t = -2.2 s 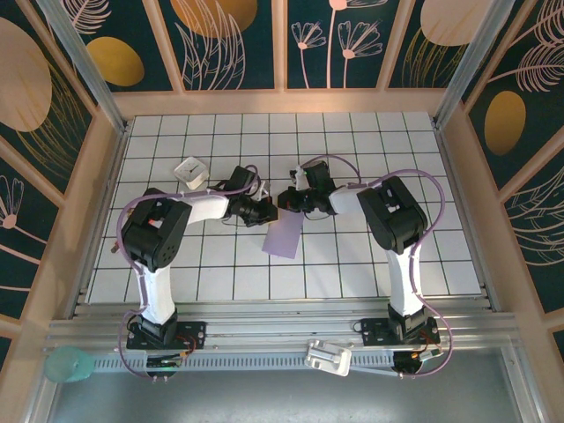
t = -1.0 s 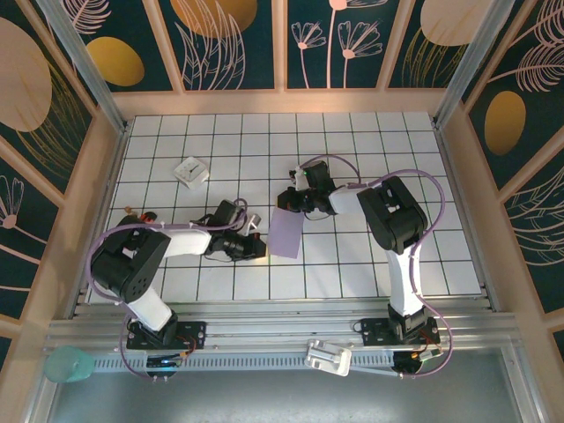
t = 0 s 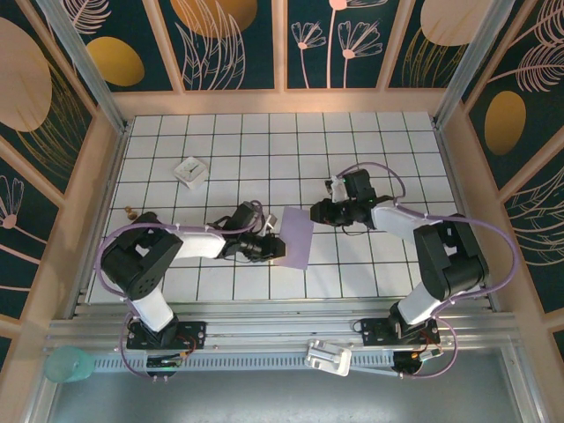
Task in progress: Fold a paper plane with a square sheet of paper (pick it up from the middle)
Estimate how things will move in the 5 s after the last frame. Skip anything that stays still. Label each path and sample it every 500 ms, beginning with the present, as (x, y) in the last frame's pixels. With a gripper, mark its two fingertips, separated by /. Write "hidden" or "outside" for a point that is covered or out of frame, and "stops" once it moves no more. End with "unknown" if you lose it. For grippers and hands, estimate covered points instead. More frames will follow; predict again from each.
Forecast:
purple folded paper: (293, 238) (295, 238) (284, 235) stops
robot's left gripper: (281, 254)/(286, 253) (292, 240)/(292, 240) (275, 240)/(275, 240) (274, 246)/(274, 246) stops
robot's right gripper: (310, 216)/(315, 217) (311, 248)/(318, 250) (306, 245)/(314, 247) (296, 254)/(303, 256) (293, 260)/(301, 262) (288, 256)/(295, 259) (287, 254)/(294, 256) (287, 252)/(294, 255) (287, 252)/(294, 254) (290, 255)/(296, 257) (292, 255)/(294, 256)

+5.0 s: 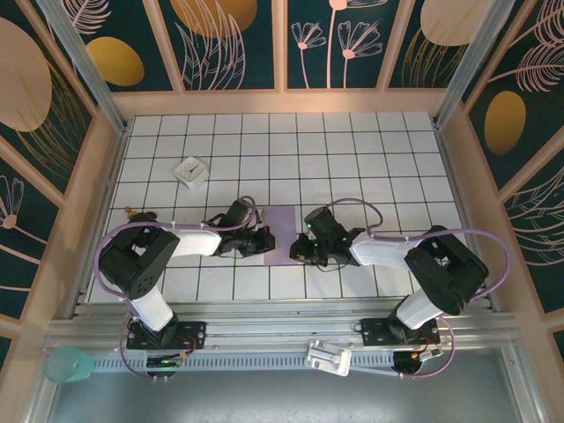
purple folded paper: (280, 235) (280, 235) (280, 235) (281, 235) (284, 233) (285, 233) (284, 231) (287, 234) (291, 237) (292, 240) (292, 243)
robot's left gripper: (274, 247)/(274, 247) (274, 247)/(274, 247) (274, 246)/(275, 246) (268, 236)/(280, 238) (277, 252)/(292, 266) (288, 245)/(298, 253) (294, 247)/(295, 247) (298, 253)/(299, 253) (292, 245)/(293, 246) (296, 250)/(296, 250) (297, 255)/(297, 255)
robot's right gripper: (292, 255)/(294, 256) (289, 248)/(293, 249) (291, 241)/(291, 241) (292, 241)/(292, 241) (293, 234)/(293, 234) (293, 233)/(293, 233) (293, 233)/(294, 233) (311, 217)/(318, 223) (314, 220)/(320, 223) (310, 229)/(315, 231) (295, 216)/(299, 217)

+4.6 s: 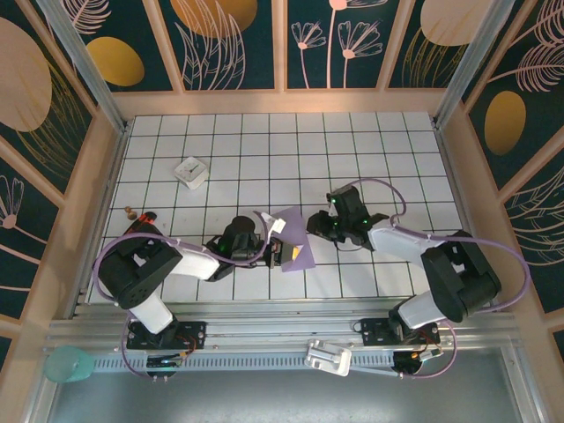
robot's left gripper: (297, 250)/(297, 250) (297, 255)/(297, 255) (295, 252)/(295, 252) (291, 249)/(291, 249) (286, 246)/(287, 247) (283, 247)/(283, 247) stops
robot's right gripper: (309, 227)/(314, 229) (293, 217)/(297, 218) (297, 223)/(299, 224) stops

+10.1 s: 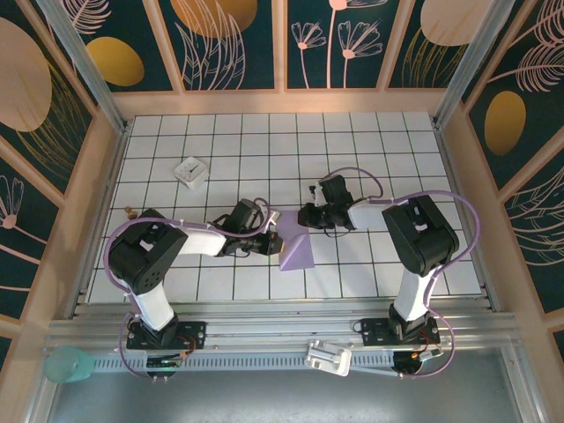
robot's right gripper: (299, 220)/(301, 221) (299, 220)/(301, 221) (299, 219)/(303, 220) (307, 221)/(308, 221) (287, 261)/(287, 261) (282, 261)/(282, 261) (282, 261)/(282, 261) (283, 265)/(283, 265) (282, 272)/(282, 272) (283, 258)/(283, 258) (284, 262)/(284, 262)

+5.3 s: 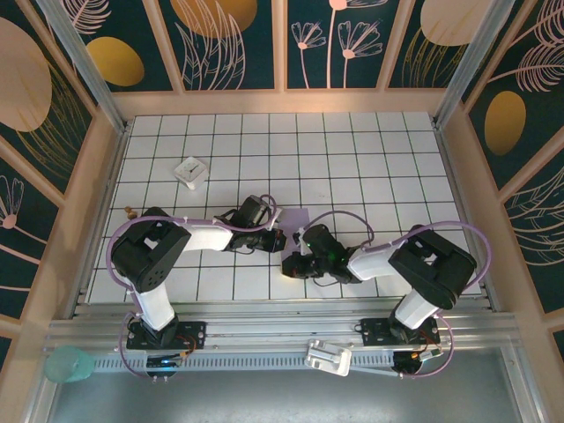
robot's left gripper: (283, 244)/(283, 244) (283, 244)/(283, 244) (283, 244)/(283, 244) (283, 244)/(284, 244) (284, 244)/(284, 244) (278, 241)/(285, 243) (293, 252)/(293, 252) (293, 258)/(293, 258) (291, 260)/(291, 260) (285, 266)/(286, 267) (284, 268)/(285, 268)
robot's right gripper: (282, 270)/(282, 270) (286, 251)/(286, 251) (290, 256)/(290, 256) (293, 245)/(293, 245) (299, 243)/(299, 243) stops

